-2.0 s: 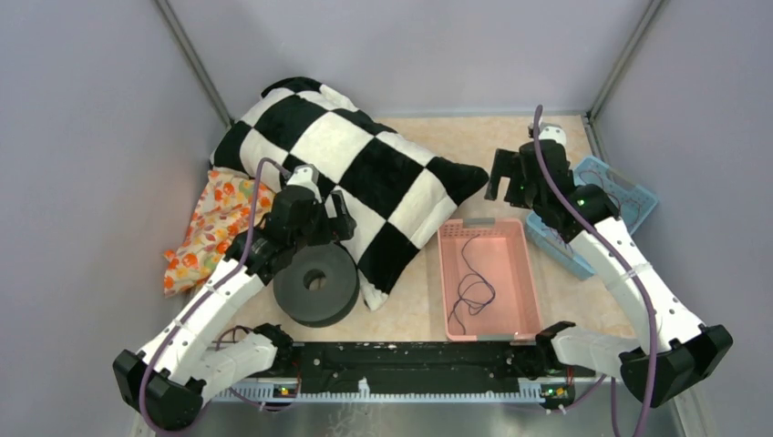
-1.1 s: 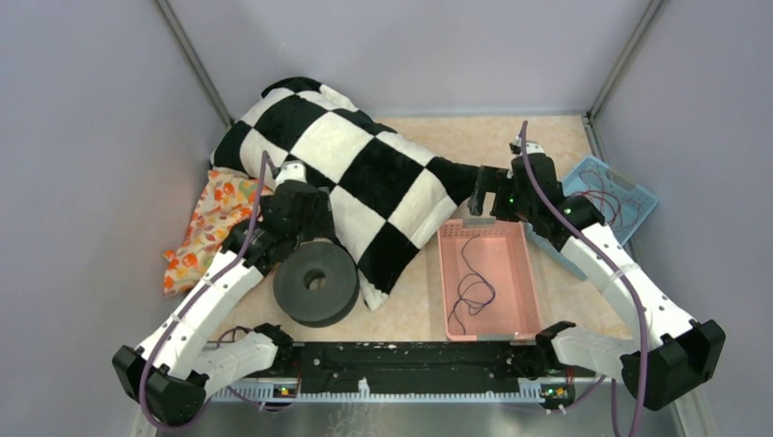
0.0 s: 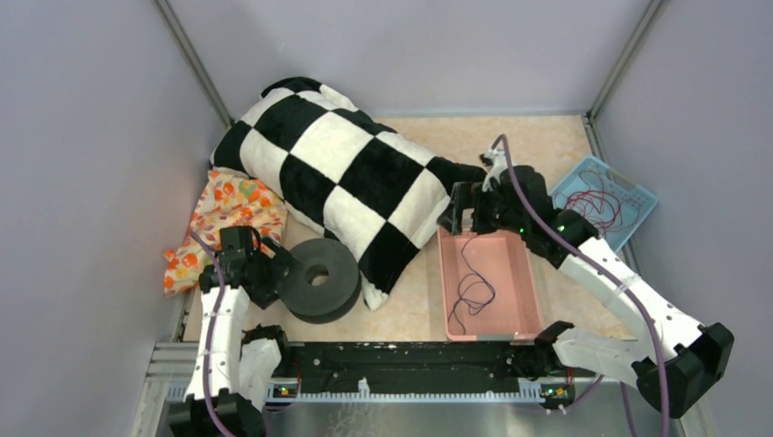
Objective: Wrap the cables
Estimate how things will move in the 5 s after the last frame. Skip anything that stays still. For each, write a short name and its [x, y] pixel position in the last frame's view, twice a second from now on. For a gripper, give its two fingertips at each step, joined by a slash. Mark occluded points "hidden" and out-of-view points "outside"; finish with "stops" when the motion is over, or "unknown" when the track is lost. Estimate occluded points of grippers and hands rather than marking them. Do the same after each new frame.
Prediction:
dark grey spool: [319, 280] [327, 274] [331, 262] [330, 258] [308, 216] [330, 186] [381, 181] [451, 176] [491, 182] [490, 194] [489, 196]
robot's left gripper: [280, 295]/[300, 267] [294, 289]/[310, 261] [301, 258]/[314, 236] [313, 241]/[316, 238] [287, 204]/[287, 204] [312, 180]/[312, 180] [361, 177]/[361, 177] [443, 160]/[443, 160] [482, 179]/[482, 179] [481, 193]/[481, 197] [480, 179]/[481, 193]
robot's right gripper: [439, 219]/[471, 215] [393, 248]/[420, 230] [391, 248]/[419, 230] [396, 245]/[425, 228] [405, 241]/[438, 226] [456, 202]/[494, 202] [481, 211]/[517, 220] [517, 202]/[551, 220] [542, 207]/[575, 230] [547, 211]/[580, 234] [546, 213]/[581, 235]

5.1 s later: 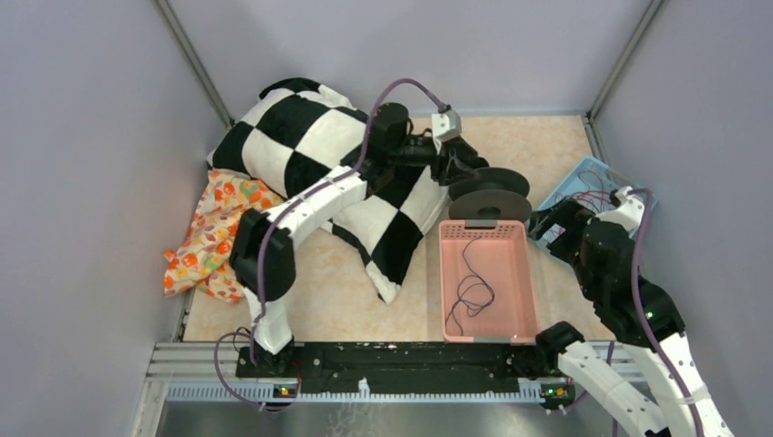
thin blue cable: [469, 291] [469, 291] [469, 291] [469, 292] [467, 288] [463, 281] [461, 286] [460, 282] [462, 272] [464, 265] [465, 264]
robot's left gripper: [478, 156]/[481, 176] [423, 133]/[441, 151] [389, 175]/[412, 188] [384, 175]/[409, 187] [387, 171]/[412, 182] [392, 147]/[417, 163] [426, 169]/[429, 202] [417, 174]/[422, 212] [441, 163]/[449, 189] [458, 146]/[469, 167] [470, 154]/[476, 175]
robot's right gripper: [533, 213]/[568, 231] [464, 266]/[492, 266] [461, 263]/[477, 262] [461, 261]/[470, 260] [465, 252]/[465, 252] [471, 208]/[471, 208] [461, 247]/[461, 246] [464, 218]/[464, 218] [485, 192]/[485, 193] [486, 173]/[486, 173] [484, 166]/[484, 166]

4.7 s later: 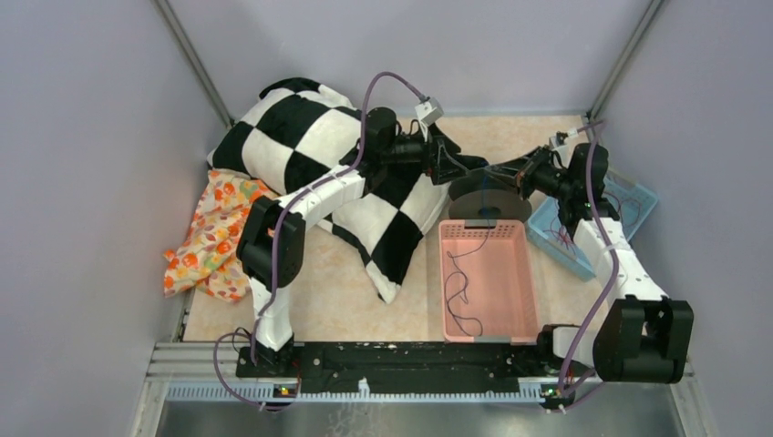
robot's left gripper: [462, 151]/[471, 173] [472, 163]/[477, 183] [483, 170]/[486, 188] [487, 165]/[491, 180] [491, 164]/[496, 177] [493, 168]/[496, 177] [492, 170]/[496, 178] [496, 173]/[497, 177] [496, 176]/[496, 176] [495, 174]/[495, 174] [489, 173]/[489, 173]

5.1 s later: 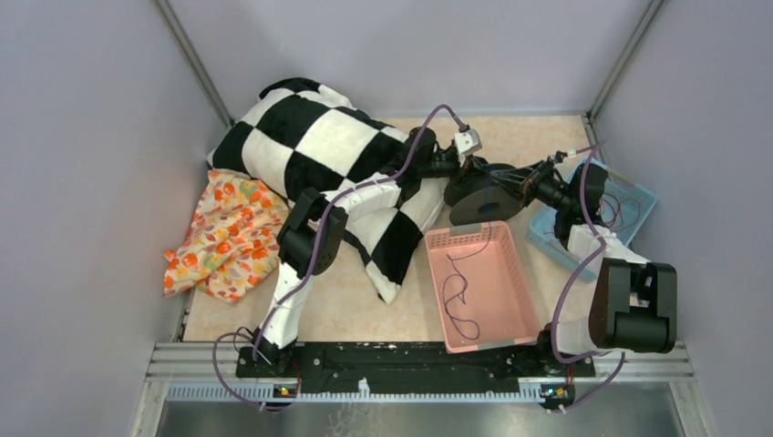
dark grey spool: [486, 194] [486, 194] [489, 193] [489, 193] [489, 193] [489, 193] [480, 185] [475, 160] [447, 134] [415, 151] [406, 156]
thin blue cable: [463, 268] [463, 268] [464, 266] [464, 266] [464, 266] [464, 266] [458, 264] [452, 245] [444, 230] [435, 229] [437, 229]
robot's left gripper: [489, 173]/[489, 173] [485, 168]/[490, 180] [485, 164]/[491, 181] [488, 164]/[492, 175] [487, 164]/[491, 174] [488, 170]/[488, 170] [474, 161]/[474, 161] [467, 135]/[467, 135] [440, 105]/[440, 105] [410, 120]/[410, 120] [398, 124]/[398, 124]
robot's right gripper: [491, 173]/[491, 173] [491, 173]/[491, 174] [490, 170]/[490, 170] [486, 170]/[486, 170] [486, 172]/[486, 172] [487, 169]/[485, 174] [504, 131]/[505, 160] [513, 147]/[530, 169] [491, 177]/[516, 184] [423, 233]/[446, 223] [405, 229]/[429, 222]

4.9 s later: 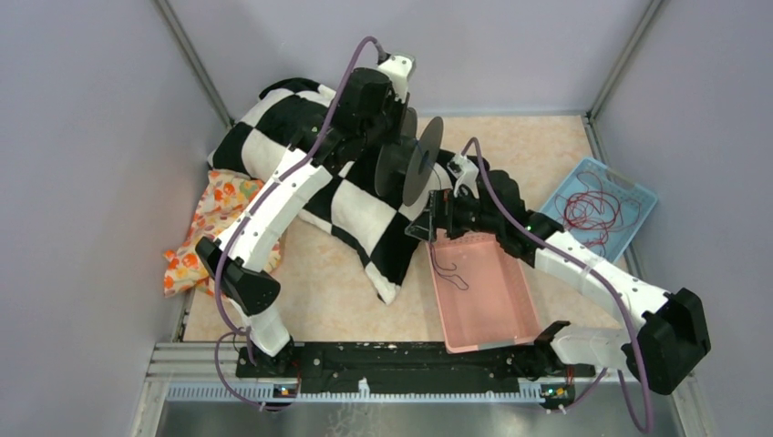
dark grey spool: [408, 157] [395, 151] [394, 153] [394, 154] [393, 155] [393, 158] [396, 168] [402, 181] [394, 159] [389, 115] [375, 87]
thin blue cable: [437, 229] [434, 226] [434, 225] [434, 225] [435, 226] [450, 209] [462, 191] [475, 184] [477, 182] [459, 185] [442, 182]
robot's left gripper: [400, 124]/[400, 124] [381, 118]/[381, 118] [379, 121]/[379, 121] [379, 122]/[379, 122] [378, 123]/[378, 123] [378, 126]/[378, 126] [385, 138]/[385, 138] [395, 156]/[395, 156] [376, 126]/[376, 126] [359, 88]/[359, 88] [337, 70]/[337, 70]
robot's right gripper: [406, 230]/[430, 223] [413, 239]/[434, 230] [416, 238]/[429, 229] [416, 236]/[426, 229] [425, 229]/[425, 229] [462, 196]/[463, 196] [486, 161]/[486, 161] [505, 167]/[505, 167] [502, 174]/[502, 174] [474, 186]/[474, 186] [451, 195]/[451, 195]

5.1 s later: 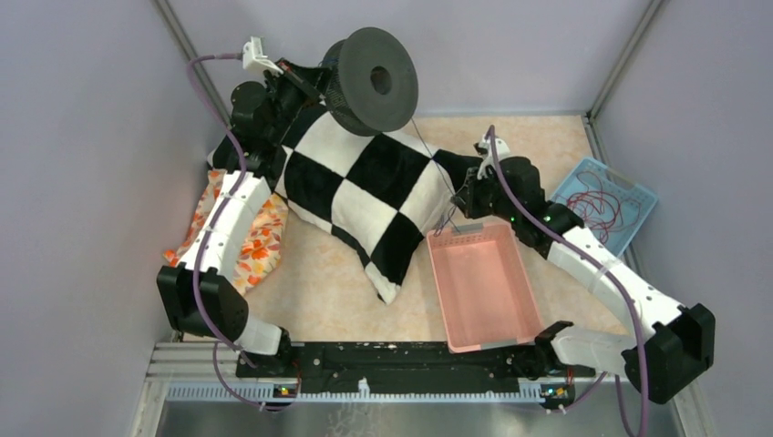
dark grey spool: [370, 81] [378, 92] [380, 103] [373, 117] [394, 132] [405, 162] [419, 182] [395, 157] [406, 137] [410, 132] [411, 132]
thin blue cable: [438, 181] [422, 211] [391, 207] [393, 193] [423, 176] [454, 166] [488, 184] [420, 193] [441, 177] [442, 173] [434, 173]
robot's left gripper: [332, 67]/[332, 67] [343, 68]/[343, 68] [368, 85]/[368, 85] [355, 90]/[355, 90] [386, 100]/[386, 100] [405, 132]/[405, 132] [416, 151]/[416, 151] [383, 123]/[383, 123] [387, 103]/[387, 103] [387, 96]/[387, 96] [388, 96]/[388, 96]
robot's right gripper: [453, 198]/[453, 198] [435, 214]/[435, 214] [383, 197]/[383, 197] [387, 173]/[387, 173] [429, 143]/[429, 143] [466, 129]/[466, 129] [489, 158]/[489, 158] [493, 175]/[493, 175] [469, 186]/[480, 186] [454, 190]/[467, 192] [455, 174]/[468, 177]

